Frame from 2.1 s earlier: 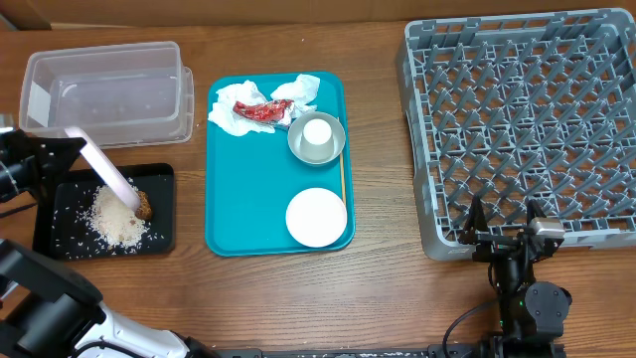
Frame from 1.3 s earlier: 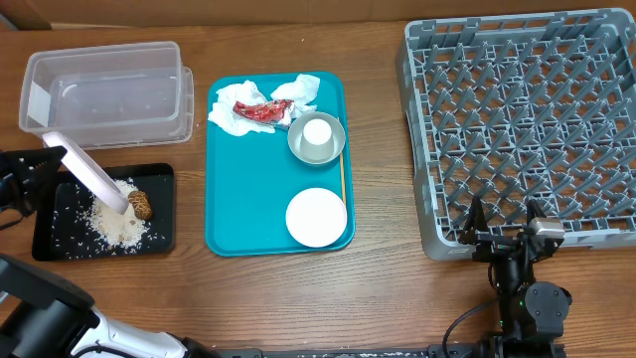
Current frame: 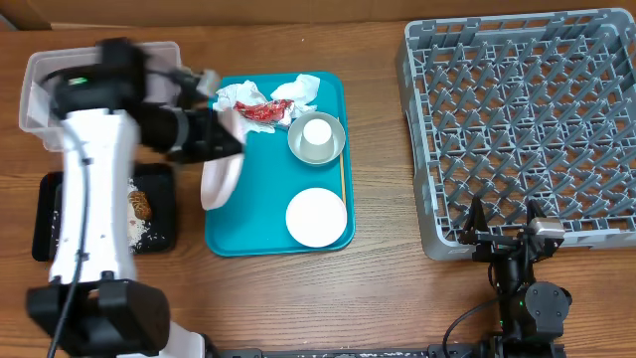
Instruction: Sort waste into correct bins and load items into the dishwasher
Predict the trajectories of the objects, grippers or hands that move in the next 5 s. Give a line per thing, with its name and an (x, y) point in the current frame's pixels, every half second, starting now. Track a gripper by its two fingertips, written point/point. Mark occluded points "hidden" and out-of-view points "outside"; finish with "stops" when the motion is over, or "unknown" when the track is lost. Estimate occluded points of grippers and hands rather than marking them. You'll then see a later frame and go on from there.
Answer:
large white plate: (223, 159) (252, 170) (252, 177) (254, 182) stops
robot's left gripper: (245, 149)/(246, 149) (293, 169)/(293, 169) (293, 176)/(293, 176) (288, 181)/(306, 180) (287, 142)/(302, 141) (253, 77)/(297, 59) (257, 81)/(291, 51) (254, 116)/(282, 82) (253, 121)/(278, 86) (253, 128)/(271, 103) (254, 123)/(266, 104)

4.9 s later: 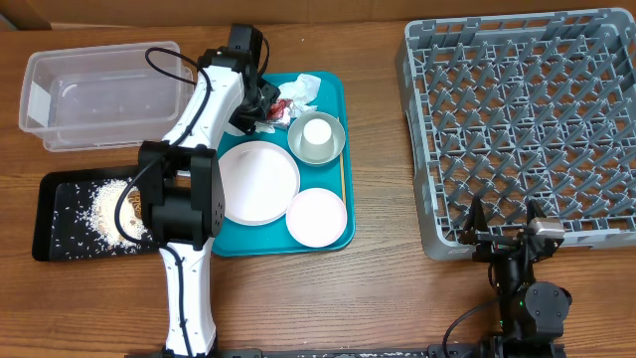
red foil wrapper: (264, 111) (273, 114) (270, 121) (237, 89) (138, 89) (119, 91) (107, 92) stops
large crumpled white napkin: (240, 109) (240, 109) (240, 109) (240, 109) (240, 109) (240, 109) (240, 109) (241, 110) (236, 100) (220, 71) (204, 42)
robot's left gripper: (253, 126)/(268, 103) (262, 114)/(262, 114) (262, 116)/(262, 116) (216, 86)/(216, 86) (117, 94)/(117, 92) (118, 115)/(131, 67) (211, 95)/(239, 62) (235, 98)/(270, 82) (237, 120)/(268, 109) (252, 118)/(252, 118) (197, 35)/(197, 35)

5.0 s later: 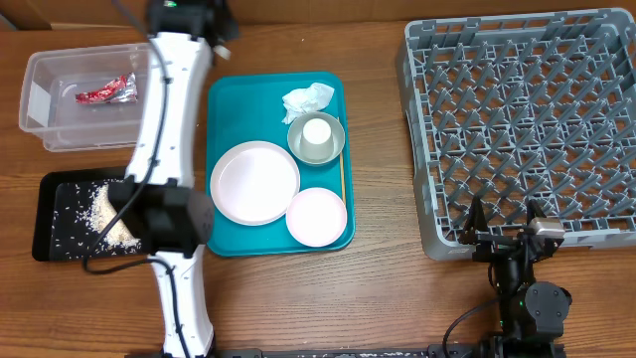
large crumpled white napkin: (204, 42) hidden (104, 109) stops
small crumpled white napkin: (307, 100) (307, 100) (307, 100) (307, 100) (307, 100) (305, 102) (275, 66) (176, 62) (132, 94) (122, 107) (119, 106)
robot's left gripper: (197, 35)/(197, 35) (95, 59)/(105, 51) (156, 55)/(183, 36) (255, 55)/(290, 46) (284, 98)/(314, 93) (290, 109)/(302, 107) (279, 71)/(279, 71) (154, 66)/(155, 66) (95, 120)/(125, 83) (91, 95)/(122, 54) (77, 116)/(120, 72)

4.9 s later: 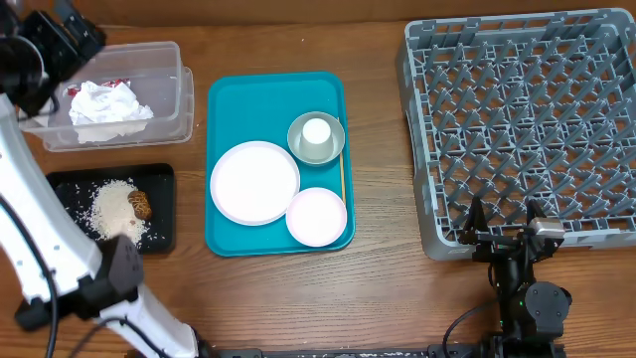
robot's left gripper: (65, 89)/(108, 45) (109, 208)/(155, 167) (147, 261)/(187, 220) (154, 267)/(192, 224) (160, 275)/(199, 233) (211, 207)/(256, 204) (233, 204)/(277, 225) (222, 209)/(268, 234) (194, 209)/(247, 227) (191, 206)/(243, 217) (173, 209)/(227, 211)

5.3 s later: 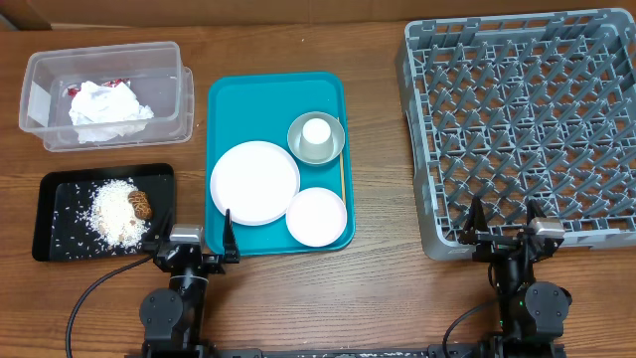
robot's right gripper: (476, 197)/(527, 202) (475, 197)/(526, 200) (449, 219)/(455, 202) (472, 193)/(470, 189) (373, 158)/(409, 170) (293, 195)/(339, 202) (281, 200)/(325, 207) (278, 201)/(321, 209) (280, 208)/(319, 214) (288, 213)/(314, 216) (289, 208)/(301, 210)

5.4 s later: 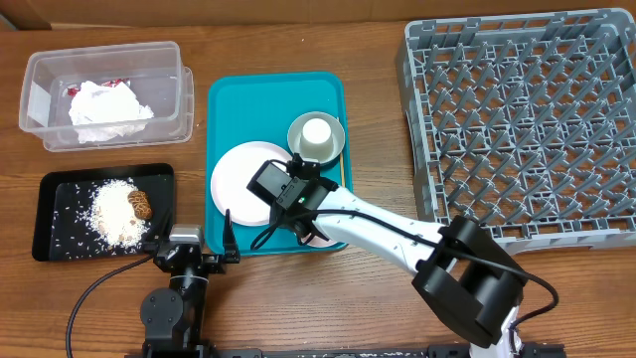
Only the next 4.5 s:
small white bowl: (316, 217) (318, 215) (339, 195) (434, 130) (533, 77) (552, 84) (547, 105) (558, 114) (566, 140) (572, 171)
robot's right gripper: (291, 212)/(302, 214) (296, 215)/(297, 215) (305, 200)/(306, 200) (407, 95)/(408, 95) (576, 44)/(576, 44) (550, 65)/(550, 65) (567, 84)/(567, 84) (576, 94)/(575, 95) (621, 146)/(621, 146) (634, 142)/(634, 144)

